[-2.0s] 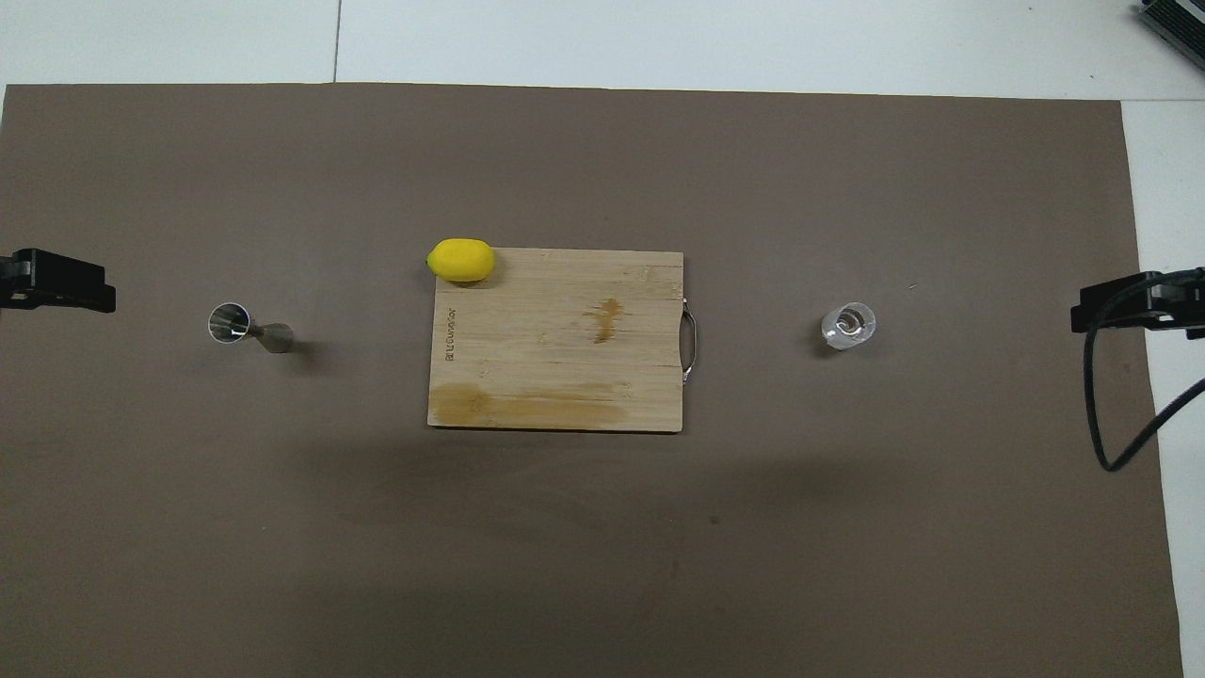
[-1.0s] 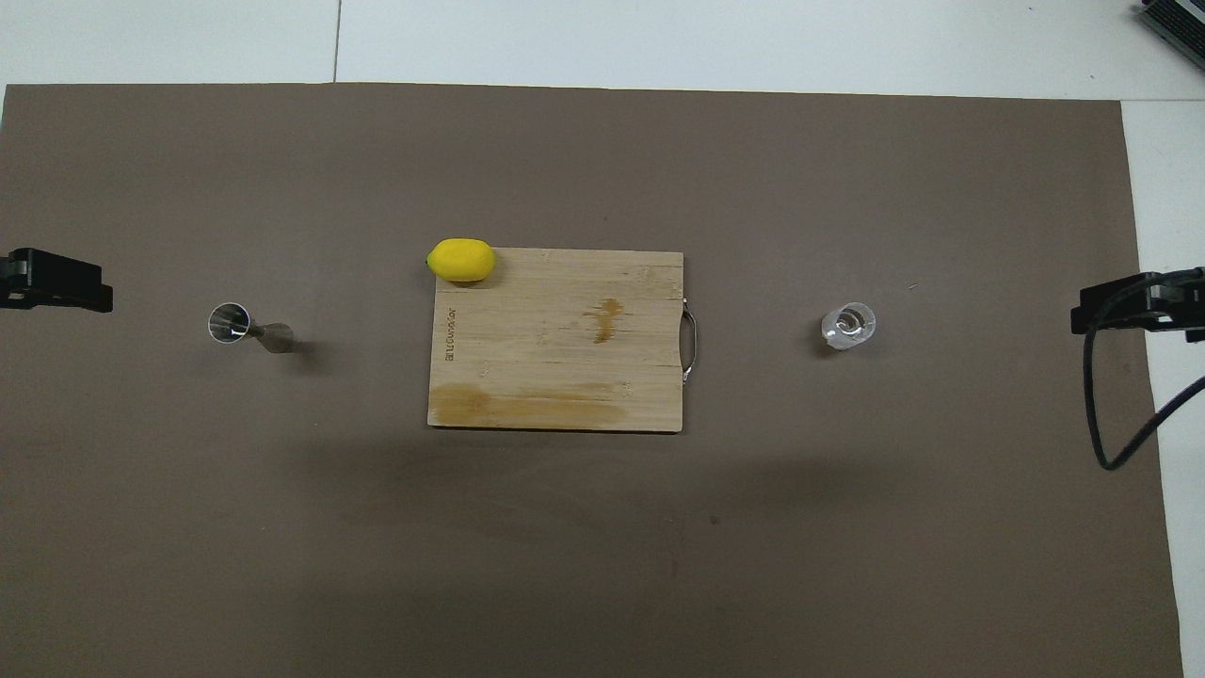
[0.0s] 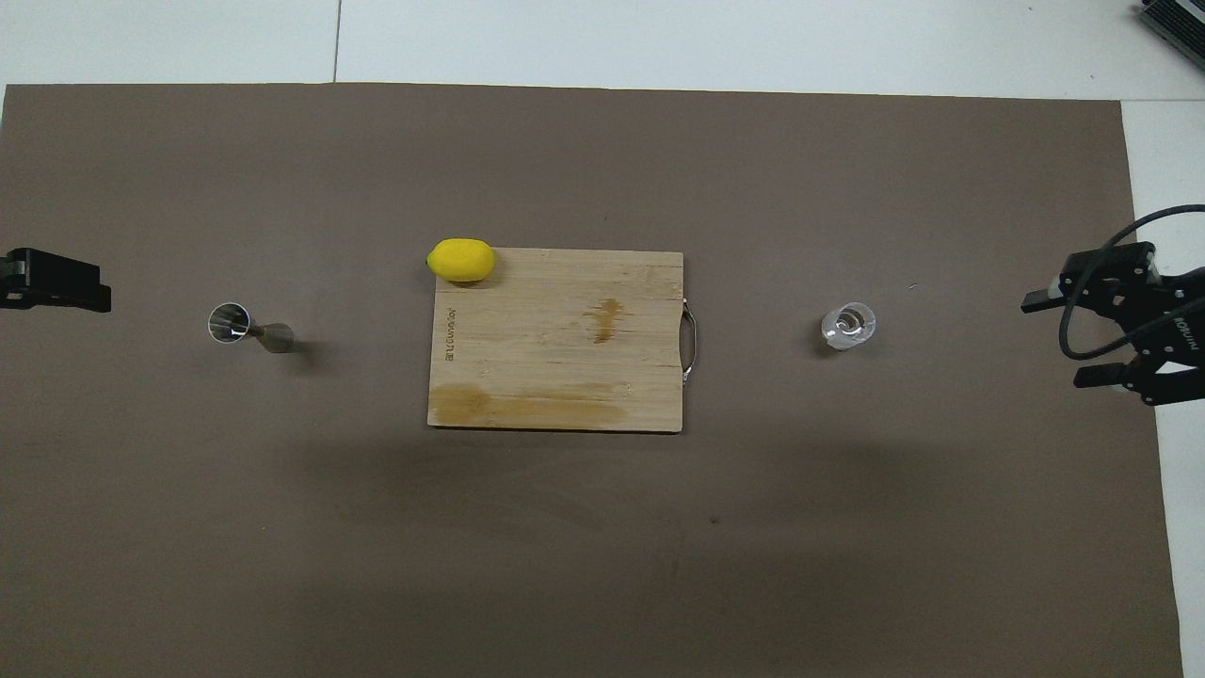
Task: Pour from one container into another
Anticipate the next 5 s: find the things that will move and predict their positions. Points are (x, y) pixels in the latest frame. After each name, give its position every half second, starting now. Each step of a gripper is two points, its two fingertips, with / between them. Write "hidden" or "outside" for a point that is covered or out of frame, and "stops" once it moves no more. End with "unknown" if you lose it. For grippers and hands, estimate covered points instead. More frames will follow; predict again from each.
robot's left gripper: (95, 298)/outside (94, 298)/outside (118, 288)/(15, 299) (146, 299)/(53, 311) (197, 327)/(114, 337) (213, 336)/(132, 346) (220, 344)/(139, 353) (198, 357)/(126, 340) (161, 358)/(113, 318) (184, 365)/(156, 316) (188, 368)/(177, 302)
robot's right gripper: (1075, 373)/(1025, 305) (991, 370)/(971, 290) (936, 344)/(932, 272) (891, 351)/(888, 286) (873, 352)/(873, 288) (855, 361)/(857, 299) (852, 361)/(854, 299) (843, 361)/(845, 299) stops

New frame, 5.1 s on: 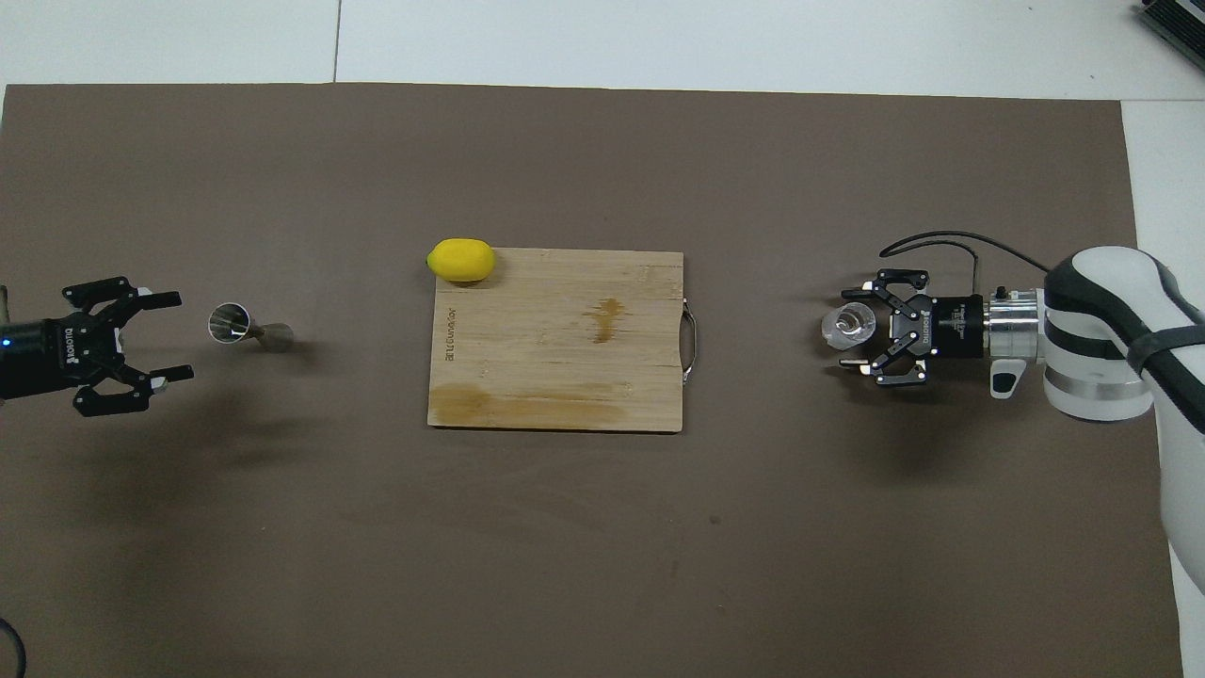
metal jigger: (250, 330) (250, 330) (250, 330) (250, 330) (250, 330) (250, 330) (255, 328) (282, 322) (332, 313) (404, 306) (499, 300)
small clear glass: (847, 328) (847, 328) (847, 328) (847, 326) (853, 314) (865, 302) (869, 298) (875, 291) (879, 281) (854, 284) (807, 300)
robot's left gripper: (189, 366)/(176, 298) (214, 356)/(198, 287) (234, 360)/(218, 292) (235, 360)/(219, 290) (237, 357)/(222, 291) (243, 338)/(232, 301) (244, 338)/(234, 300) (267, 330)/(259, 290) (324, 325)/(318, 281) (400, 316)/(393, 272) (503, 307)/(494, 264)
robot's right gripper: (839, 358)/(840, 296) (836, 354)/(837, 299) (831, 343)/(831, 310) (831, 342)/(832, 308) (837, 330)/(839, 295) (849, 317)/(851, 280) (849, 316)/(852, 279) (856, 311)/(858, 272) (858, 301)/(861, 260) (832, 305)/(834, 262) (789, 326)/(787, 282)

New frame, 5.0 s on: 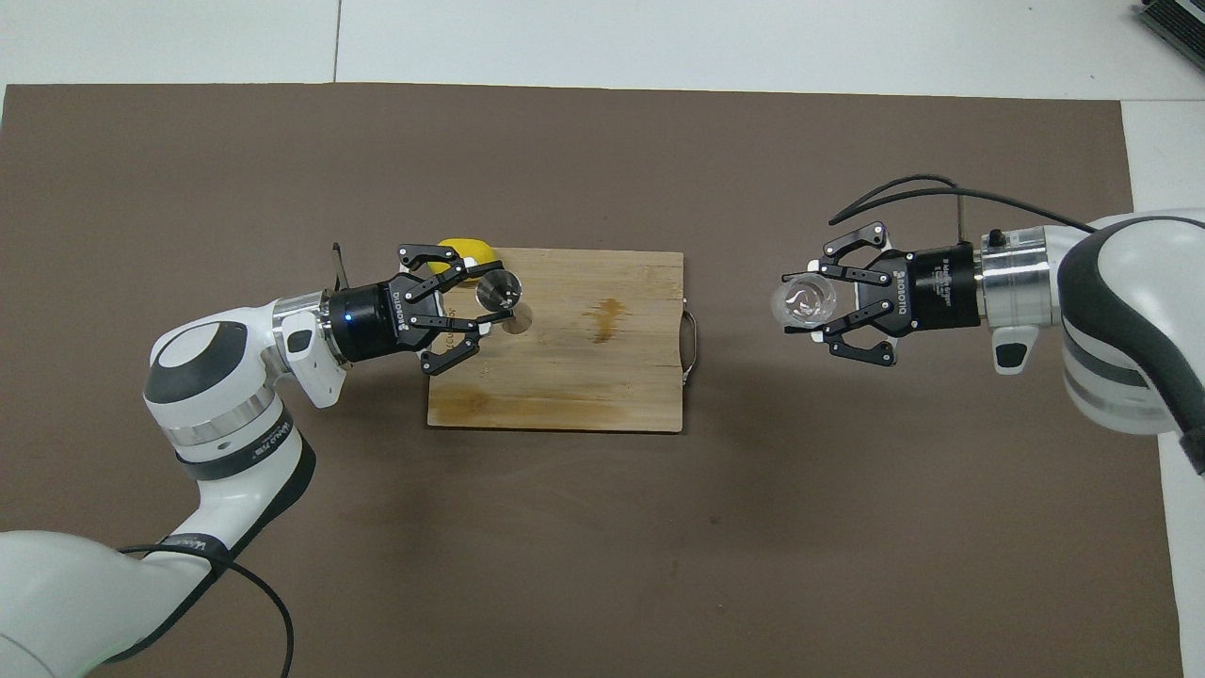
metal jigger: (505, 299) (573, 303) (600, 312) (604, 318) stops
small clear glass: (804, 301) (769, 298) (745, 296) (735, 296) (723, 292) (701, 283) (679, 283) (665, 288) (650, 306) stops
robot's left gripper: (507, 307)/(498, 264) (600, 309)/(585, 270) (613, 318)/(597, 280) (618, 323)/(603, 284) (619, 328)/(604, 291) (619, 330)/(603, 291) (610, 356)/(583, 289) (587, 361)/(558, 296) (534, 372)/(510, 306) (441, 388)/(423, 319) (329, 416)/(315, 344)
robot's right gripper: (787, 326)/(784, 282) (756, 320)/(753, 277) (726, 322)/(725, 279) (721, 322)/(721, 281) (707, 317)/(708, 276) (688, 307)/(688, 265) (670, 305)/(669, 263) (654, 309)/(653, 266) (641, 328)/(636, 287) stops

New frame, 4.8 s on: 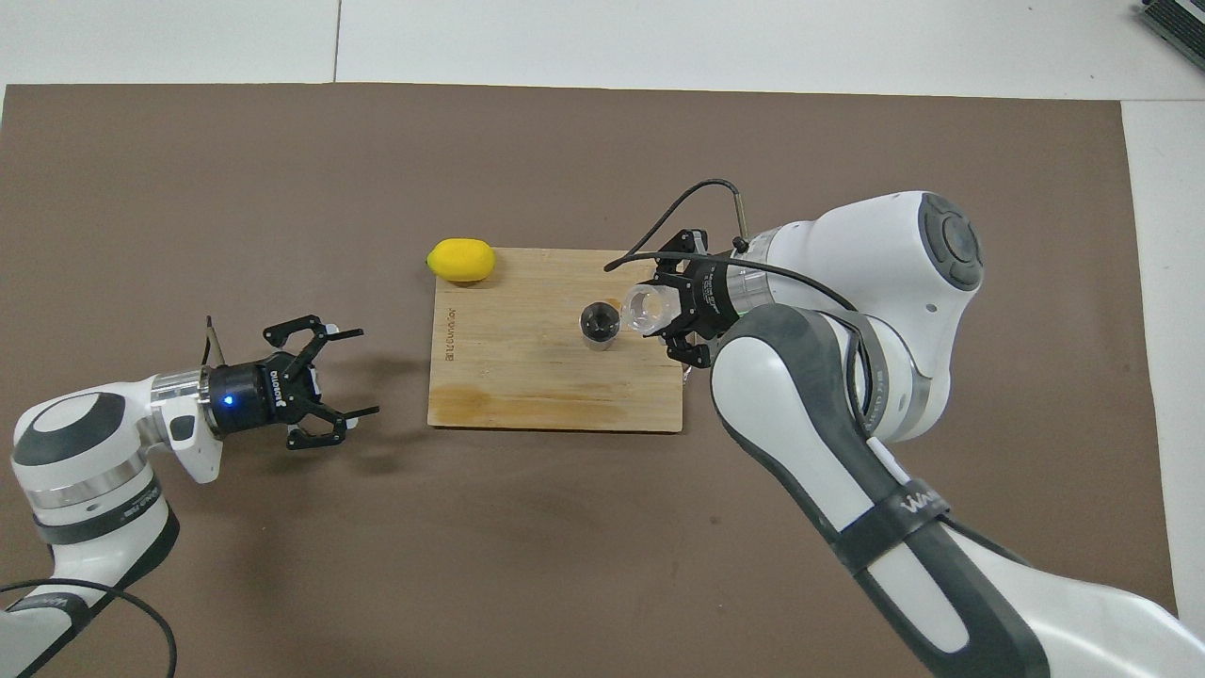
small clear glass: (650, 309) (640, 307) (632, 299) (633, 302) (629, 310) (630, 314) stops
robot's left gripper: (375, 402)/(360, 332) (296, 423)/(288, 349) (180, 432)/(185, 356) (76, 443)/(94, 360) (21, 444)/(41, 349) (8, 435)/(2, 338) (62, 403)/(20, 322) (99, 382)/(23, 338) (105, 354)/(15, 366) (108, 350)/(19, 374) (108, 353)/(19, 376)

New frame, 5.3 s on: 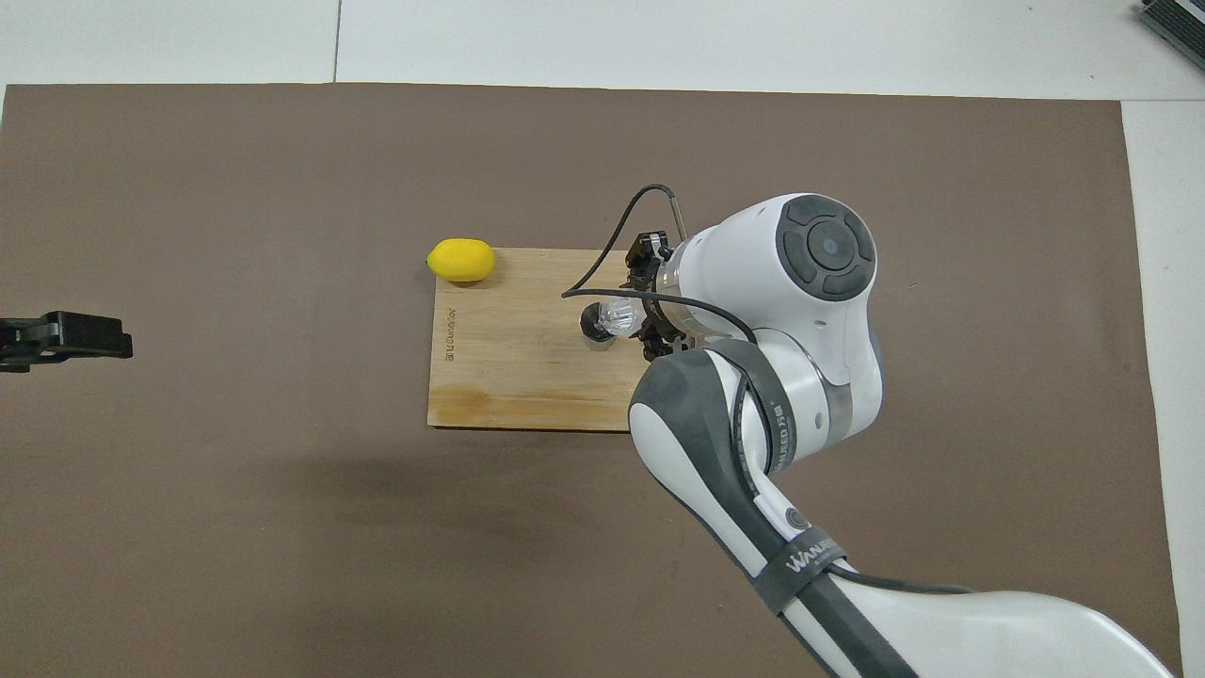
small clear glass: (621, 315) (639, 294) (699, 260) (778, 244) (816, 272) (828, 302) (835, 305) (840, 308) (845, 312) (849, 316) (847, 322)
robot's left gripper: (120, 343)/(23, 358) (107, 271)/(11, 283) (123, 263)/(28, 273) (120, 279)/(21, 288) (125, 287)/(24, 296) (134, 288)/(33, 295) (133, 288)/(32, 296) (129, 288)/(27, 296) stops
robot's right gripper: (636, 328)/(628, 288) (631, 319)/(628, 278) (688, 286)/(688, 243) (763, 267)/(769, 227) (794, 298)/(796, 258) (814, 323)/(814, 287) (817, 320)/(819, 284) (825, 323)/(828, 288) (828, 326)/(831, 291) (832, 330)/(835, 296) (830, 336)/(833, 302)

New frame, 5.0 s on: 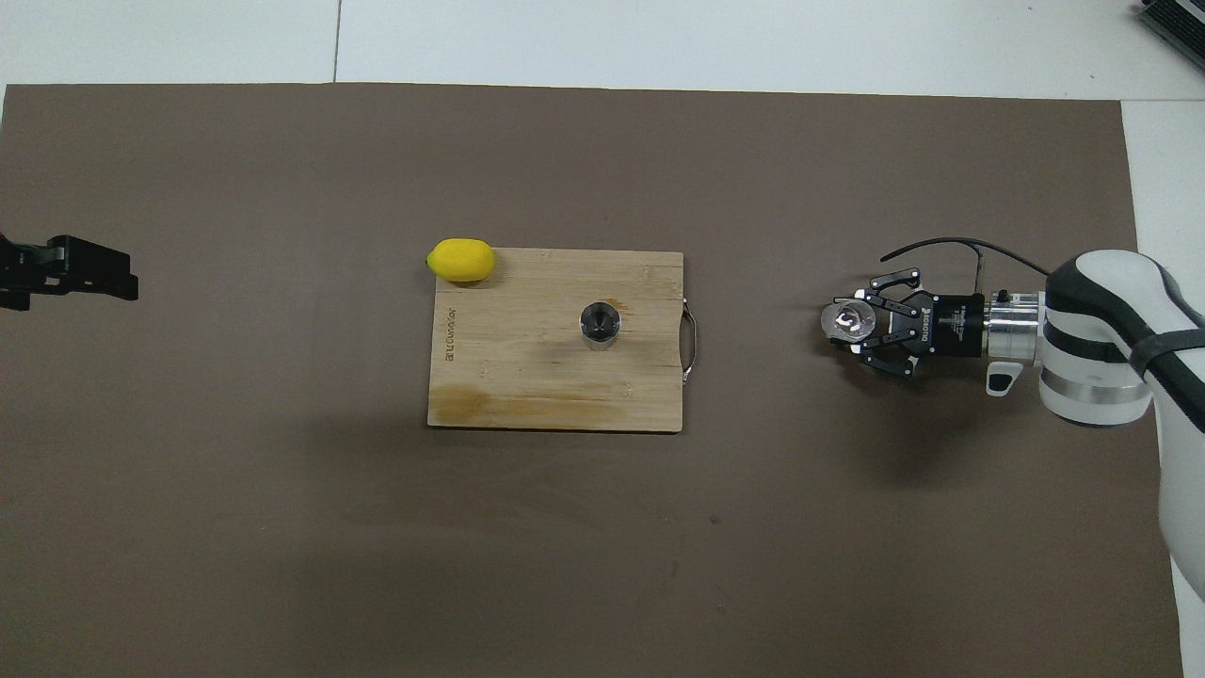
robot's right gripper: (830, 336)/(833, 302) (830, 336)/(833, 302) (831, 336)/(833, 302) (847, 348)/(854, 286) (873, 330)/(882, 264) (915, 338)/(914, 264) (926, 350)/(895, 282) (971, 318)/(900, 281) (1123, 324)/(1023, 304) (1184, 350)/(1071, 339) (1196, 353)/(1084, 339)

